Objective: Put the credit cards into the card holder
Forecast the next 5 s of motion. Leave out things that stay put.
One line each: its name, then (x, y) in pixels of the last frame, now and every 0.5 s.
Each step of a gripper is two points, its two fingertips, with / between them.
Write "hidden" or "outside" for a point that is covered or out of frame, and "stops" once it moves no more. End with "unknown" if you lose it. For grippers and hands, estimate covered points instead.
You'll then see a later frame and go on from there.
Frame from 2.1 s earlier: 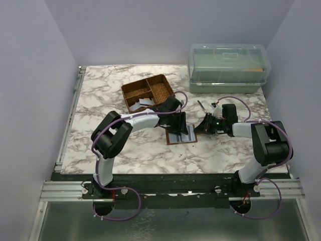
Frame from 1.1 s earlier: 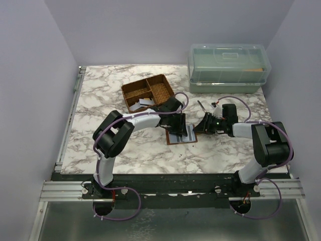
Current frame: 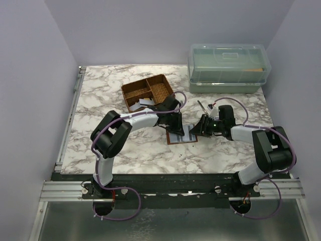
robot's left gripper: (183, 135)/(184, 135) (182, 138)/(183, 137) (182, 137)/(183, 137) (182, 138)/(183, 137) (182, 137)/(183, 137) (182, 138)/(183, 137) (182, 138)/(183, 137) (182, 138)/(183, 137) (181, 136)/(182, 136) (155, 113)/(161, 111) (147, 98)/(155, 95)
robot's right gripper: (190, 131)/(192, 132) (190, 133)/(193, 135) (188, 135)/(190, 136) (186, 134)/(190, 135) (186, 133)/(190, 134) (185, 134)/(190, 135) (187, 133)/(194, 135) (186, 134)/(191, 135) (183, 133)/(187, 134) (168, 134)/(173, 134) (184, 133)/(194, 133)

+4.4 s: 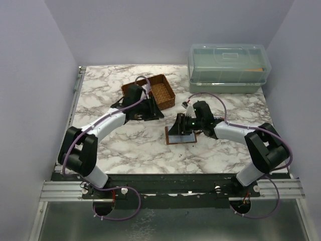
grey card with black stripe: hidden (146, 102) (146, 102) (146, 102) (147, 101) (147, 99) (150, 92) (185, 115) (196, 129) (198, 129) (199, 132)
robot's left gripper: (160, 118)/(164, 116) (148, 99)/(156, 96) (139, 102)/(149, 99) (136, 103)/(146, 99) (145, 103)/(146, 102) (145, 98)/(146, 98) (149, 91)/(149, 91) (183, 112)/(183, 112) (193, 126)/(193, 126) (195, 126)/(195, 126) (197, 129)/(197, 129)
robot's right gripper: (168, 133)/(173, 133) (181, 131)/(191, 131) (188, 137)/(198, 137) (188, 137)/(198, 137) (188, 137)/(198, 137) (188, 138)/(197, 138) (188, 137)/(197, 138) (191, 129)/(200, 129) (196, 125)/(205, 127) (196, 133)/(203, 133) (201, 134)/(208, 134)

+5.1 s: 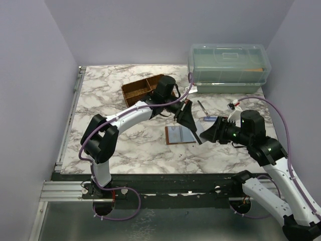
grey card with black stripe: (200, 133) (201, 136) (199, 130) (198, 116) (194, 111) (195, 111) (192, 113) (185, 118) (178, 133) stops
robot's left gripper: (197, 130)/(197, 130) (198, 132)/(198, 132) (187, 111)/(189, 111) (175, 107)/(178, 104) (188, 112)/(188, 109) (190, 112)/(190, 111) (190, 113)/(190, 113) (181, 117)/(181, 117) (176, 133)/(176, 133) stops
robot's right gripper: (201, 134)/(207, 135) (199, 136)/(200, 136) (198, 131)/(198, 131) (196, 114)/(196, 114) (193, 111)/(193, 111) (194, 112)/(194, 112) (195, 114)/(197, 115) (194, 125)/(201, 127) (189, 133)/(190, 133) stops

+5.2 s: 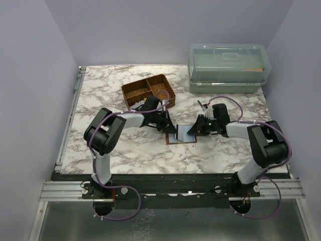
brown leather card holder: (181, 135) (181, 134) (181, 133) (179, 133) (174, 134) (174, 134) (178, 134) (181, 134) stops
robot's left gripper: (177, 132)/(177, 132) (180, 131)/(180, 131) (180, 132)/(180, 132) (183, 133)/(184, 133) (169, 134)/(179, 132) (154, 134)/(167, 131) (161, 134)/(170, 130) (180, 130)/(188, 127) (182, 133)/(186, 132) (183, 134)/(183, 134) (182, 135)/(182, 135)
robot's right gripper: (188, 132)/(189, 133) (188, 133)/(189, 133) (194, 132)/(196, 133) (192, 131)/(192, 131) (191, 132)/(191, 132) (191, 133)/(191, 133) (190, 133)/(190, 133) (189, 134)/(189, 134) (194, 125)/(196, 126) (192, 127)/(196, 129) (192, 130)/(193, 130)

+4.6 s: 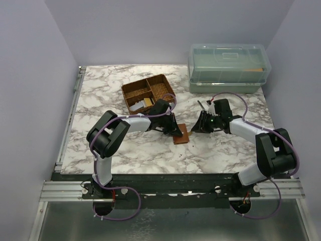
robot's left gripper: (182, 135)/(182, 135) (181, 135)/(181, 135) (180, 135)/(180, 135) (179, 135)/(180, 135) (173, 130)/(173, 130) stops
robot's right gripper: (192, 130)/(195, 130) (192, 130)/(193, 130) (190, 129)/(190, 129) (183, 131)/(183, 131) (182, 130)/(182, 130) stops

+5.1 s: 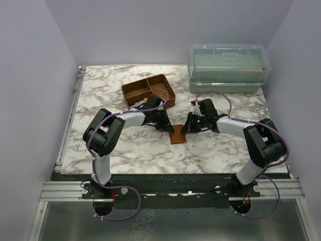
robot's right gripper: (181, 132)/(181, 132) (180, 135)/(180, 135) (182, 133)/(182, 133) (182, 134)/(182, 134) (181, 133)/(181, 133) (181, 133)/(181, 133) (179, 132)/(179, 132) (177, 134)/(177, 134) (172, 134)/(175, 135) (178, 130)/(184, 131) (179, 131)/(183, 131)

